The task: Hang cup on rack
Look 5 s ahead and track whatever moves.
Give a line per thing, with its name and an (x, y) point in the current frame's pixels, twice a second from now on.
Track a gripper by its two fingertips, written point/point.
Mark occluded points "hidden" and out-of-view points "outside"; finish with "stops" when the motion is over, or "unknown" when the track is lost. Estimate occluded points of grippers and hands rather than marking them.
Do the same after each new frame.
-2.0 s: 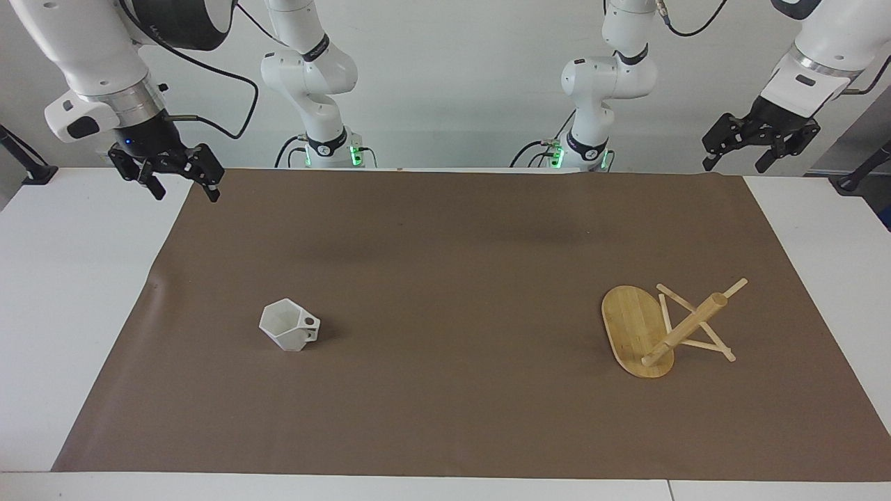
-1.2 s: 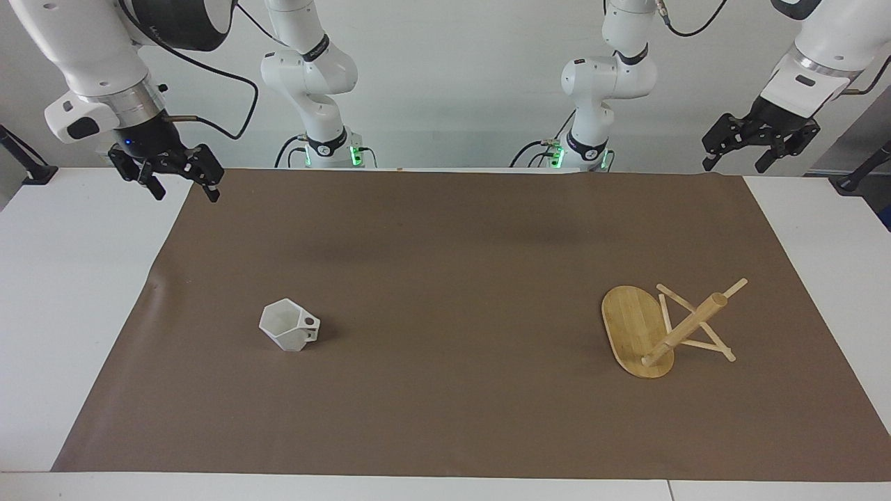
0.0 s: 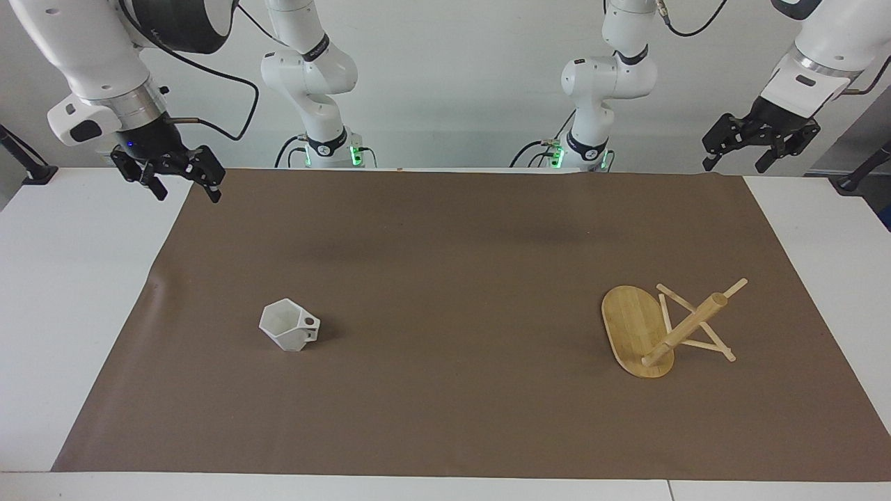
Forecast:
white hexagonal cup: (288, 324) (288, 324) (288, 324) (288, 324) (288, 324) (288, 324) (288, 326) (287, 324) (287, 317) (338, 287) (391, 266)
robot's right gripper: (164, 197)/(215, 199) (165, 198)/(216, 200) (197, 243)/(246, 242) (217, 289)/(262, 289) (234, 311)/(277, 312) (242, 317)/(284, 318) (258, 321)/(271, 321) (264, 321)/(266, 321) (272, 306)/(274, 306) (317, 286)/(319, 286) (400, 258)/(402, 257)

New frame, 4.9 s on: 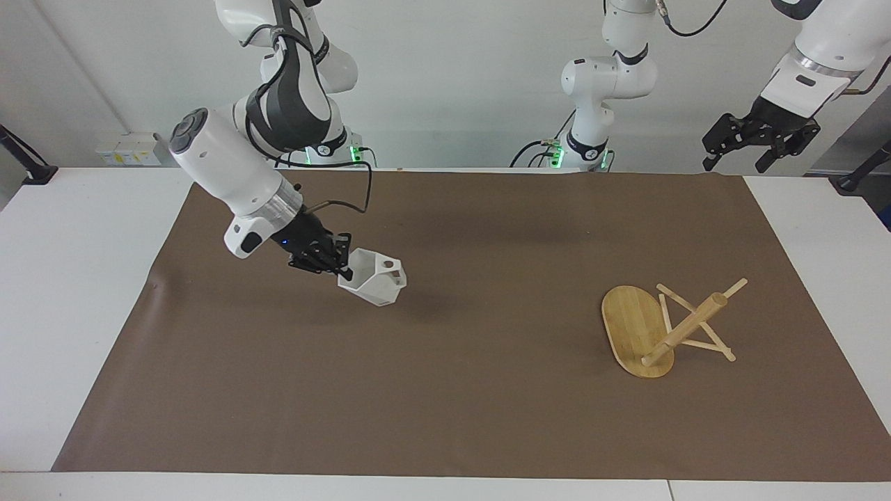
white hexagonal cup: (372, 277) (475, 219) (508, 207) (538, 198) (561, 194) (568, 191) (569, 190) (575, 188) stops
robot's left gripper: (711, 166)/(760, 168) (711, 166)/(760, 168) (698, 170)/(744, 167) (673, 179)/(700, 166) (649, 185)/(655, 160) (625, 214)/(616, 175) (634, 232)/(612, 189) (622, 225)/(604, 181) (615, 220)/(599, 176) (606, 217)/(592, 174) (594, 217)/(580, 173)
robot's right gripper: (385, 265)/(387, 264) (449, 230)/(451, 229) (491, 216)/(493, 215) (508, 209)/(510, 208) (535, 203)/(536, 202) (542, 199)/(543, 197) (542, 198)/(544, 197) (549, 196)/(551, 195) stops

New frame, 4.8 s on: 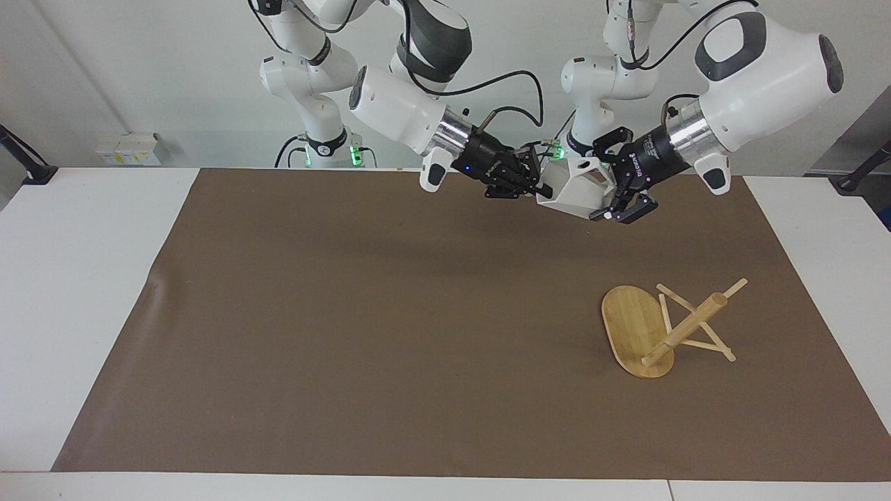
white hexagonal cup: (576, 188) (576, 188) (578, 191) (580, 196) (585, 214) (594, 245) (604, 265) (614, 282) (622, 291) (639, 302) (655, 312)
robot's left gripper: (595, 217)/(581, 173) (593, 215)/(582, 181) (595, 213)/(583, 180) (601, 221)/(587, 189) (612, 243)/(591, 214) (622, 262)/(595, 238) (628, 272)/(597, 252) (633, 282)/(601, 265) (640, 291)/(609, 277) (646, 298)/(615, 286) (660, 307)/(629, 297)
robot's right gripper: (550, 196)/(552, 195) (550, 197)/(552, 196) (550, 197)/(553, 194) (534, 203)/(561, 183) (516, 215)/(550, 191) (463, 252)/(501, 229) (378, 292)/(422, 273) (276, 309)/(323, 293) (239, 295)/(287, 282) (223, 271)/(272, 264) (203, 237)/(251, 233)

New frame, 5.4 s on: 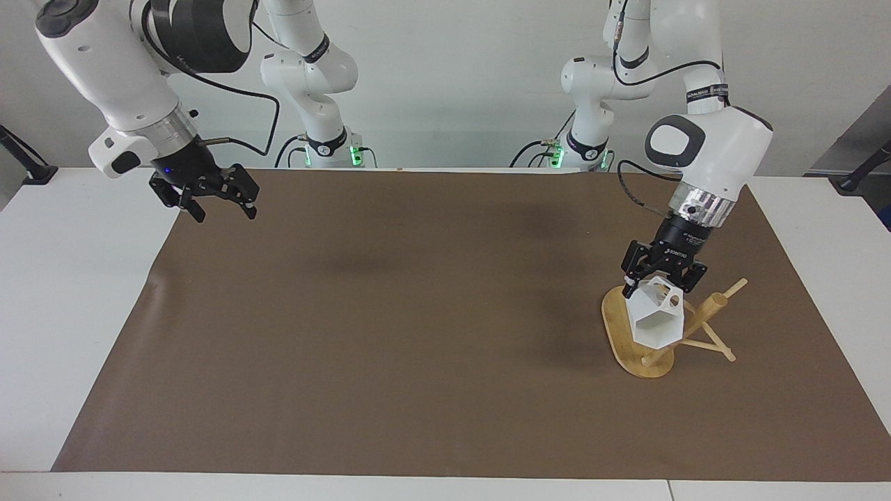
robot's left gripper: (660, 308)/(630, 299) (666, 311)/(636, 303) (668, 311)/(637, 303) (668, 308)/(628, 296) (672, 301)/(629, 283) (669, 283)/(631, 253) (651, 249)/(644, 218) (655, 232)/(675, 212) (666, 217)/(707, 213) (703, 187)/(748, 187) (702, 176)/(748, 177)
robot's right gripper: (204, 212)/(252, 209) (192, 199)/(241, 197) (196, 201)/(243, 199) (198, 201)/(246, 199) (200, 201)/(248, 199) (186, 202)/(235, 199) stops

